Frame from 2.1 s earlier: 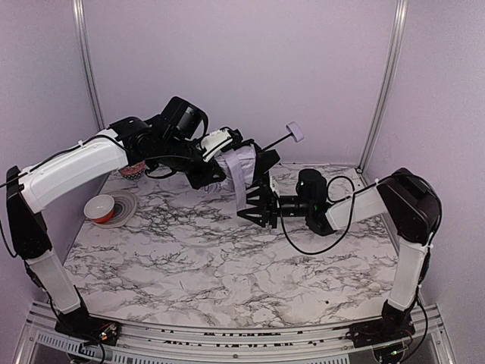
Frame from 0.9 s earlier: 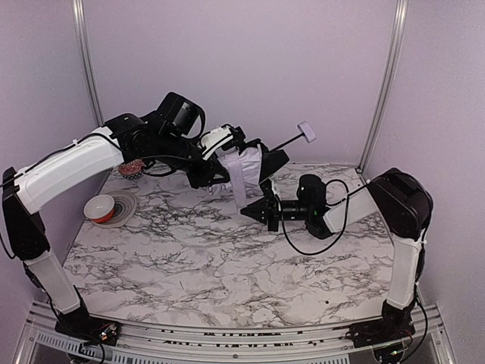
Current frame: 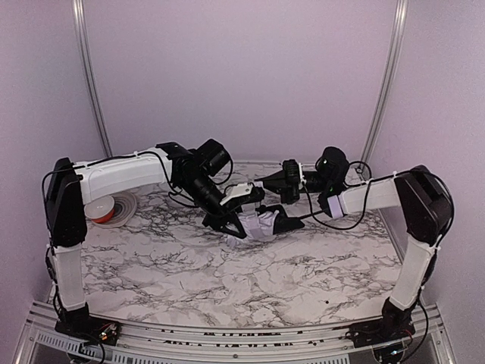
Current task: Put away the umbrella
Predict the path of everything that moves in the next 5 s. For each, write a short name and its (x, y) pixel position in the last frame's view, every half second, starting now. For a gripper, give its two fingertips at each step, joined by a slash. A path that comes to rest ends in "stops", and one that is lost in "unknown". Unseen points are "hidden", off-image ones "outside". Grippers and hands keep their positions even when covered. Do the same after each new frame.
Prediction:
lavender folding umbrella: (267, 222) (267, 261) (262, 261) (257, 261) (252, 252) (256, 257) (256, 257) (255, 260) (254, 263) stops
robot's left gripper: (245, 234)/(243, 240) (242, 266)/(240, 269) (234, 266)/(232, 271) (227, 261)/(226, 267) (223, 252)/(222, 258) (228, 257)/(229, 263) (230, 261)/(231, 266) (224, 261)/(224, 265) (223, 264)/(223, 268) (227, 262)/(228, 270) (225, 243)/(231, 262)
robot's right gripper: (256, 181)/(256, 180) (251, 224)/(251, 224) (251, 230)/(251, 229) (250, 221)/(250, 221) (251, 220)/(251, 220) (256, 241)/(256, 241) (245, 242)/(245, 241) (232, 242)/(232, 241) (234, 253)/(234, 253) (244, 255)/(244, 255) (245, 254)/(245, 254)

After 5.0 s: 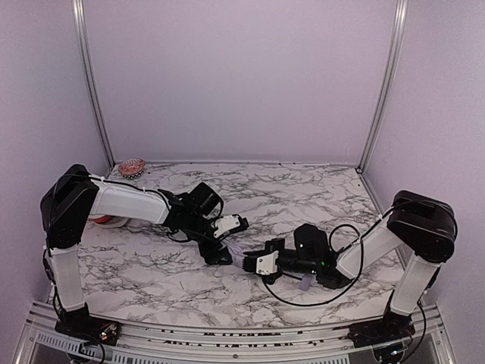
robot's left gripper: (224, 242)/(231, 262) (227, 233)/(231, 251) (235, 249)/(234, 264) (240, 248)/(240, 255) (239, 252)/(240, 257) (239, 256)/(239, 256) stops
robot's right gripper: (245, 255)/(245, 255) (242, 256)/(242, 256) (243, 254)/(243, 254) (243, 255)/(243, 255) (243, 254)/(243, 254) (242, 256)/(242, 251) (256, 248)/(259, 234) (246, 237)/(249, 225) (247, 253)/(250, 251) (244, 253)/(247, 253) (241, 254)/(241, 254)

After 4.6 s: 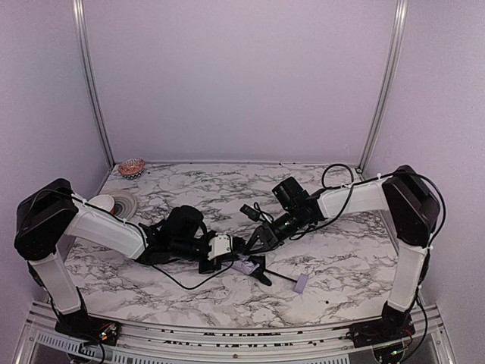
lavender folding umbrella: (251, 266) (251, 266) (251, 266) (249, 265) (248, 262) (249, 260) (256, 257) (262, 255) (266, 254) (267, 256) (269, 257)
robot's left gripper: (238, 259)/(238, 259) (238, 259)/(238, 259) (237, 258)/(237, 258) (237, 258)/(237, 258) (229, 229)/(230, 262) (225, 233)/(223, 262) (231, 238)/(229, 253) (234, 242)/(233, 251) (240, 244)/(239, 250) stops
robot's right gripper: (244, 253)/(246, 253) (241, 255)/(241, 255) (241, 258)/(243, 258) (242, 258)/(242, 258) (243, 252)/(243, 252) (242, 246)/(242, 246) (241, 231)/(241, 231) (254, 225)/(254, 225) (254, 239)/(254, 239) (258, 251)/(258, 251) (262, 256)/(262, 256)

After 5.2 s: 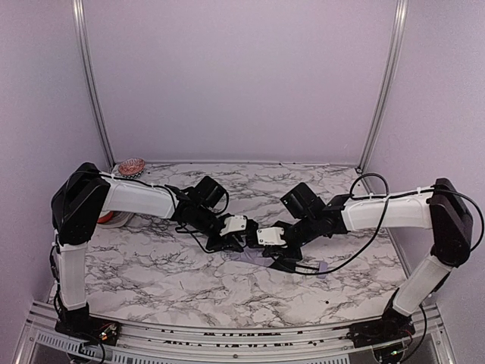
lavender folding umbrella: (269, 258) (269, 258) (269, 258) (269, 257) (269, 257) (269, 256) (269, 256) (269, 256) (270, 256) (271, 245) (264, 196)
robot's left gripper: (241, 247)/(240, 251) (241, 248)/(240, 251) (241, 248)/(240, 251) (240, 246)/(239, 251) (240, 246)/(238, 252) (237, 241)/(234, 258) (218, 220)/(219, 251) (171, 180)/(196, 196) stops
robot's right gripper: (264, 256)/(264, 255) (261, 259)/(260, 258) (261, 266)/(258, 252) (273, 221)/(276, 209) (260, 250)/(263, 238) (259, 255)/(262, 245) (259, 256)/(264, 233) (246, 264)/(249, 237) (249, 264)/(252, 244) (245, 244)/(248, 233) (251, 181)/(256, 171)

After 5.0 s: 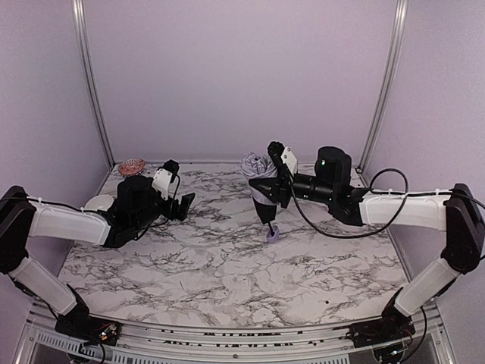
lavender folding umbrella: (263, 192) (256, 177) (259, 182) (261, 187) (276, 147) (284, 130) (275, 170) (270, 204) (275, 223) (275, 238) (274, 240)
robot's left gripper: (169, 182)/(195, 195) (196, 179)/(221, 196) (200, 178)/(224, 196) (200, 178)/(224, 197) (200, 178)/(224, 197) (200, 178)/(224, 197) (201, 181)/(224, 200) (201, 181)/(224, 201) (199, 183)/(222, 202) stops
robot's right gripper: (250, 181)/(256, 171) (247, 167)/(252, 157) (252, 186)/(257, 178) (256, 191)/(262, 182) (264, 123)/(271, 114) (266, 144)/(274, 135) (266, 220)/(271, 214) (262, 179)/(269, 176) (267, 209)/(275, 209) (260, 232)/(279, 235) (268, 195)/(291, 196)

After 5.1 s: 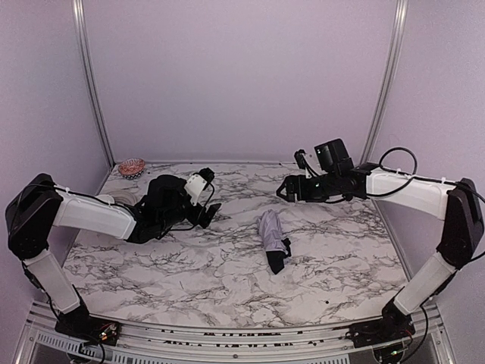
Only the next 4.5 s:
lavender folding umbrella: (274, 240) (274, 240) (272, 240) (272, 240) (272, 240) (263, 240) stops
robot's left gripper: (197, 186)/(220, 205) (203, 192)/(225, 213) (208, 192)/(228, 214) (209, 194)/(229, 216) (211, 198)/(229, 222) (213, 208)/(230, 232) (232, 223)/(246, 244) (227, 218)/(242, 240) (133, 169)/(160, 176) (97, 192)/(124, 192)
robot's right gripper: (277, 194)/(297, 195) (275, 231)/(288, 230) (275, 240)/(282, 239) (274, 222)/(288, 221) (290, 241)/(297, 240) (273, 249)/(280, 247) (271, 236)/(278, 235) (281, 227)/(289, 226) (350, 183)/(376, 186) (359, 200)/(387, 202)

